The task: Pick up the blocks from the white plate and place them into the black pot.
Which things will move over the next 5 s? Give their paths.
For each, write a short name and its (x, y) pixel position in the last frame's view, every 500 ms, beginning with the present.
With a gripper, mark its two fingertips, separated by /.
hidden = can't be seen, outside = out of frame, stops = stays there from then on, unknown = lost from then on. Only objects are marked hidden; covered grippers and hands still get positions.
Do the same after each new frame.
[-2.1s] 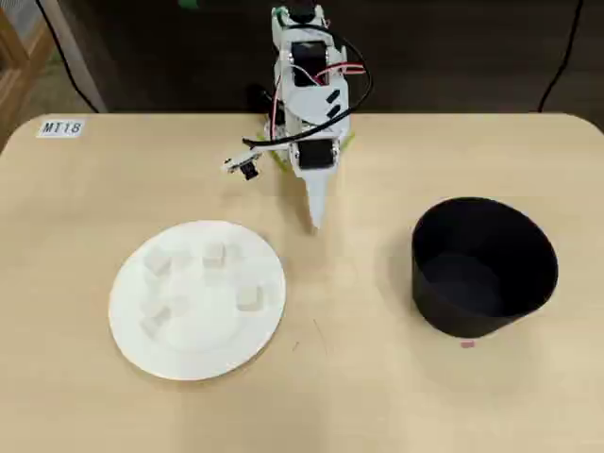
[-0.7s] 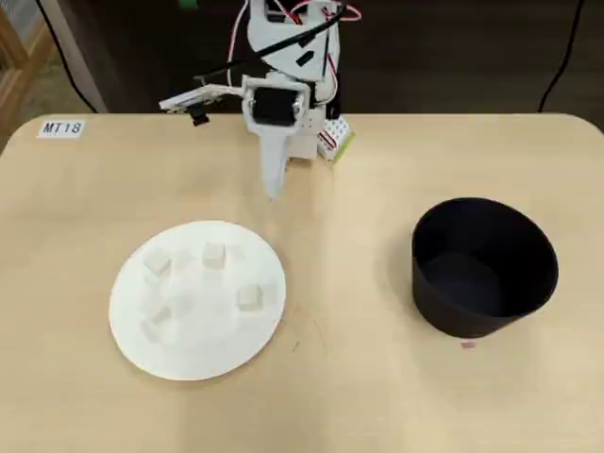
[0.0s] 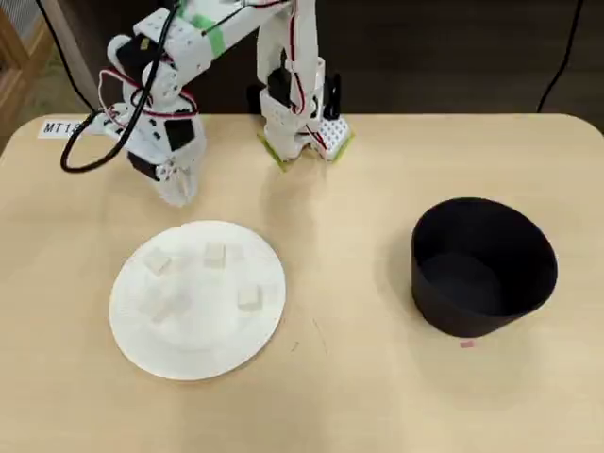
white cube: (158, 261) (158, 261) (158, 260) (160, 259) (139, 268) (361, 202) (401, 236) (440, 269) (479, 303) stops
gripper: (188, 197)/(183, 202) (172, 218)/(131, 255) (175, 238)/(135, 274) (163, 254)/(148, 266) (143, 267)/(131, 275) (349, 212)/(343, 212) (486, 229)/(493, 229) (488, 239)/(501, 237) (468, 236)/(526, 233) (402, 219)/(402, 219) (177, 228)/(177, 228)

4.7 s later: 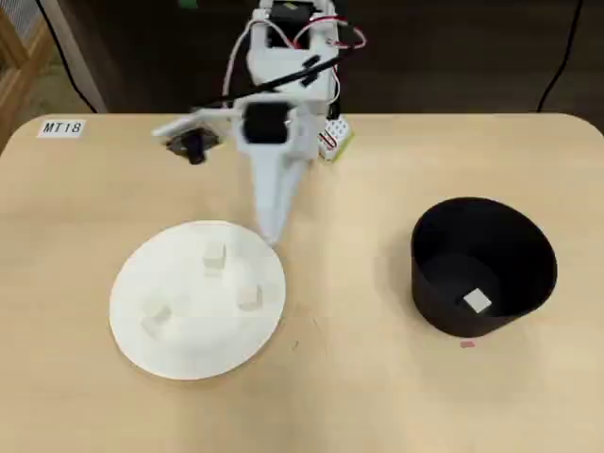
white cube: (158, 310) (158, 310) (158, 310) (158, 310) (158, 310) (153, 310) (130, 326) (259, 288) (426, 236) (515, 228) (496, 278)
gripper: (261, 242)/(261, 242) (173, 224)/(173, 224) (166, 270)/(137, 297) (176, 281)/(138, 318) (175, 293)/(142, 323) (163, 300)/(144, 316) (144, 309)/(130, 319) (315, 299)/(314, 303) (502, 161)/(516, 164) (502, 234)/(516, 237) (490, 246)/(543, 260)

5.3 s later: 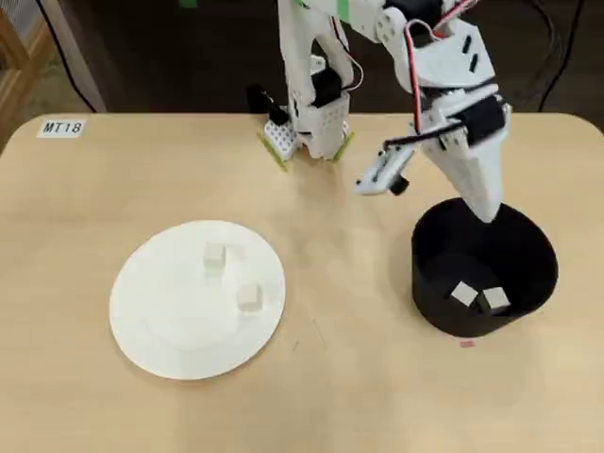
white cube: (214, 255) (214, 255) (214, 255) (214, 255) (214, 255) (214, 255) (215, 254) (217, 245) (246, 228) (377, 219) (481, 222)
gripper: (493, 225)/(494, 225) (296, 221)/(296, 221) (227, 205)/(227, 205) (220, 221)/(220, 222) (225, 223)/(208, 269) (223, 234)/(208, 283) (221, 243)/(211, 274) (216, 252)/(211, 265) (281, 224)/(275, 227) (488, 166)/(493, 170) (483, 218)/(493, 219)

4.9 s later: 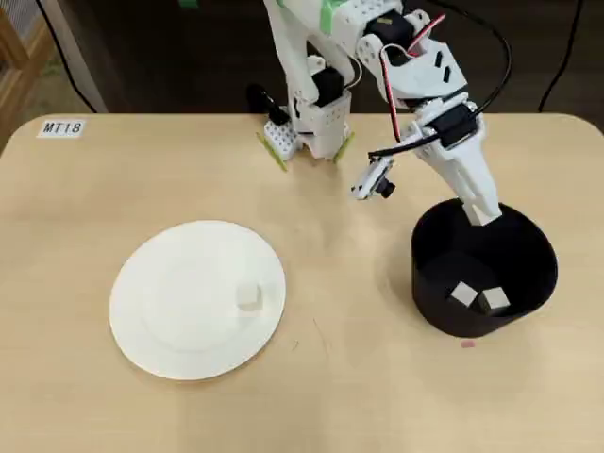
white cube: (463, 294) (466, 298) (473, 293) (478, 288) stops
white cube: (482, 211) (475, 263) (475, 274) (478, 268) stops
white cube: (249, 297) (249, 297) (249, 297) (249, 297) (249, 297) (249, 297) (249, 297) (249, 297) (248, 298) (293, 275) (420, 223)
gripper: (484, 212)/(493, 212) (475, 235)/(490, 235) (439, 222)/(440, 222) (285, 232)/(285, 232) (244, 268)/(244, 268) (238, 284)/(239, 310) (244, 275)/(247, 305) (248, 287)/(250, 316) (250, 293)/(250, 305) (252, 252)/(251, 253) (464, 180)/(469, 177)

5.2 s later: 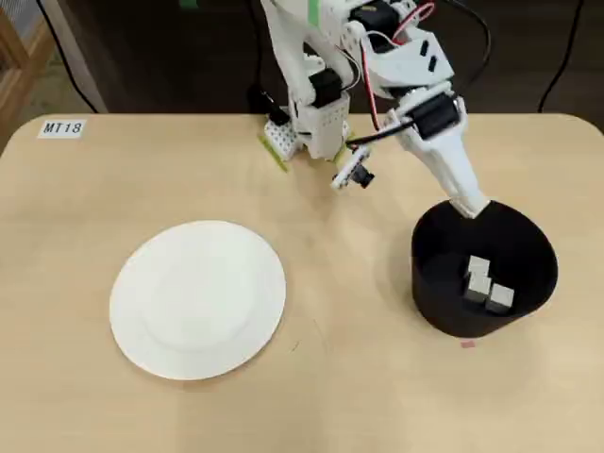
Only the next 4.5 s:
white cube: (471, 203) (488, 241) (483, 310) stops
gripper: (469, 204)/(475, 204) (483, 242)/(495, 246) (464, 240)/(490, 251) (337, 240)/(337, 240) (299, 203)/(299, 203) (300, 221)/(300, 221) (299, 231)/(299, 231) stops

